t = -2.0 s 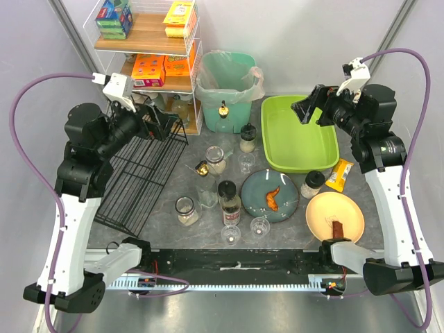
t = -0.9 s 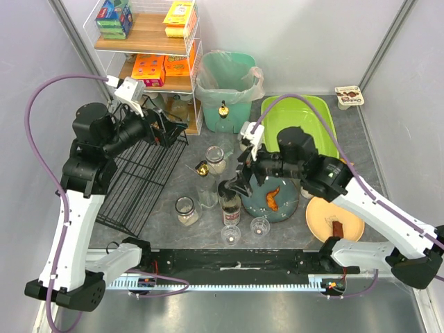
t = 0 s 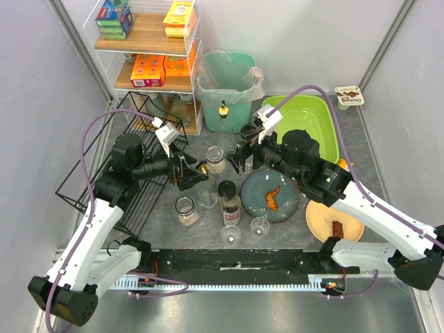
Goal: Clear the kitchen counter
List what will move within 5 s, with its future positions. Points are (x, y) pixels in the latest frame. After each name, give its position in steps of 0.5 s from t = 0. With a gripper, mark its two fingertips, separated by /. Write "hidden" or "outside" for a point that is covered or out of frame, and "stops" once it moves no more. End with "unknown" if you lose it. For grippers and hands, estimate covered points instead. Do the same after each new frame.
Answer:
square glass oil bottle with gold spout: (206, 187) (206, 187) (206, 187) (204, 184) (190, 167) (162, 133) (130, 112) (102, 114) hidden hidden hidden
robot's left gripper: (197, 161)/(208, 176) (206, 164)/(217, 181) (205, 168)/(213, 177) (205, 165)/(210, 171) (190, 144)/(198, 149) (167, 95)/(177, 97) (105, 73)/(116, 70) (66, 82)/(78, 76) (50, 123)/(61, 115) (51, 139)/(61, 131) (53, 149)/(62, 141)
robot's right gripper: (224, 153)/(245, 137) (230, 151)/(252, 135) (233, 153)/(255, 138) (234, 151)/(258, 137) (235, 151)/(259, 137) (236, 147)/(261, 133) (234, 144)/(259, 130) (229, 144)/(253, 129) (226, 143)/(249, 130) (221, 147)/(244, 135) (220, 149)/(243, 137)

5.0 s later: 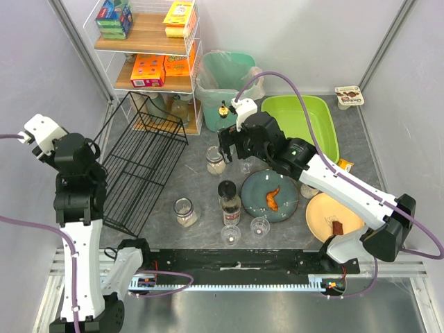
red-label sauce bottle: (230, 207) (230, 207) (230, 207) (230, 207) (230, 207) (230, 207) (230, 207) (230, 206) (226, 199) (219, 169) (183, 138)
robot's left gripper: (53, 151)/(62, 143) (42, 157)/(62, 135) (31, 141)/(59, 117) (92, 94)/(125, 96) (190, 125)/(204, 139) (222, 178)/(229, 200) (232, 185)/(240, 203) (234, 190)/(238, 198) (229, 181)/(234, 188) (217, 146)/(224, 153) (177, 103)/(187, 106)
robot's right gripper: (220, 149)/(243, 137) (219, 149)/(242, 137) (219, 148)/(242, 137) (225, 140)/(250, 129) (244, 134)/(272, 126) (258, 133)/(285, 130) (257, 137)/(283, 134) (260, 136)/(286, 135) (262, 135)/(287, 134) (264, 133)/(290, 132) (264, 132)/(290, 132)

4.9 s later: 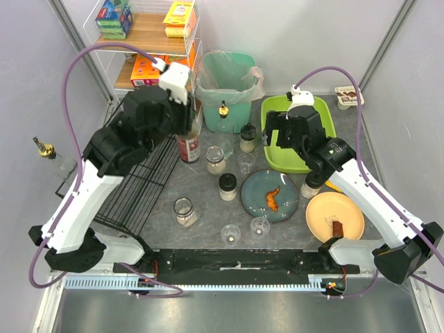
red-label sauce bottle: (187, 140) (149, 117) (119, 113) (99, 116) (99, 119) (106, 132) stops
robot's left gripper: (184, 108)/(195, 112) (137, 83)/(148, 84) (96, 79)/(107, 77) (75, 81)/(86, 78) (75, 86)/(85, 83) (87, 105)/(97, 103) (91, 111)/(100, 108) (82, 110)/(105, 103) (71, 94)/(102, 87) (134, 80)/(156, 86) (205, 114)/(223, 122)
robot's right gripper: (264, 132)/(290, 132) (267, 131)/(293, 130) (272, 128)/(298, 127) (269, 130)/(295, 128) (269, 130)/(294, 128) (269, 129)/(294, 128) (268, 131)/(292, 130) (267, 133)/(291, 133) stops

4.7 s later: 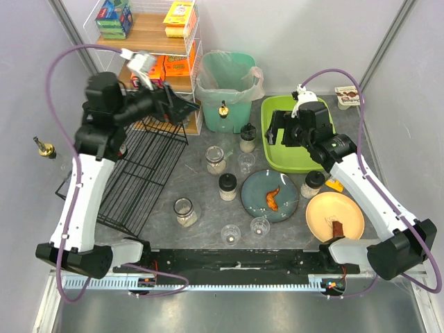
round glass oil bottle with gold spout: (224, 133) (224, 133) (224, 133) (224, 133) (221, 131) (205, 114) (169, 99) (135, 93) (120, 88) (122, 89) (129, 94)
robot's left gripper: (181, 97)/(198, 105) (209, 117)/(229, 124) (215, 107)/(234, 114) (221, 111)/(233, 116) (221, 112)/(229, 114) (205, 88)/(214, 90) (151, 53)/(162, 53) (113, 49)/(125, 47) (94, 47)/(105, 44) (105, 49)/(115, 48) (119, 70)/(128, 68)
robot's right gripper: (267, 134)/(290, 134) (266, 136)/(289, 136) (266, 138)/(290, 138) (269, 138)/(293, 138) (271, 139)/(295, 138) (272, 141)/(296, 141) (272, 141)/(296, 141) (271, 142)/(294, 142) (269, 143)/(292, 143) stops

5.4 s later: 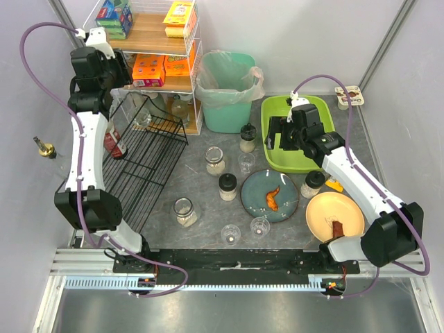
shaker jar with flat black lid: (228, 187) (228, 187) (228, 187) (228, 187) (228, 187) (228, 187) (227, 186) (223, 182) hidden hidden (162, 126)
robot's left gripper: (118, 71)/(131, 70) (105, 64)/(132, 62) (143, 85)/(165, 93) (209, 158)/(223, 170) (212, 172)/(229, 184) (218, 173)/(235, 184) (221, 176)/(237, 187) (219, 175)/(232, 182) (205, 148)/(220, 154) (167, 115)/(185, 115) (150, 119)/(167, 117)

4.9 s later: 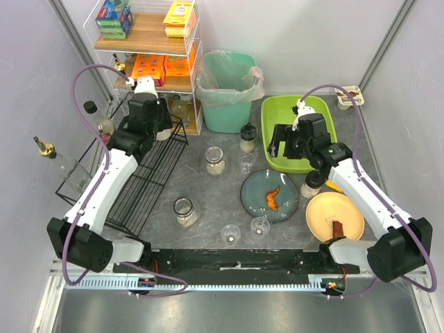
spice jar with knobbed black lid: (248, 138) (248, 138) (248, 138) (248, 138) (248, 138) (248, 138) (248, 138) (248, 138) (243, 136) (233, 133) (223, 130)
robot's left gripper: (149, 118)/(166, 116) (150, 120)/(167, 118) (147, 119)/(168, 115) (144, 118)/(168, 114) (176, 127)/(197, 130) (221, 137)/(240, 143) (235, 134)/(254, 140) (241, 134)/(255, 139) (238, 135)/(251, 139) (231, 120)/(245, 124) (208, 124)/(224, 128)
robot's right gripper: (269, 149)/(291, 150) (270, 149)/(292, 149) (270, 149)/(292, 149) (270, 149)/(292, 149) (270, 148)/(293, 149) (275, 151)/(299, 152) (282, 155)/(306, 157) (288, 159)/(312, 161) (290, 161)/(315, 163) (288, 161)/(313, 163) (282, 158)/(306, 160)

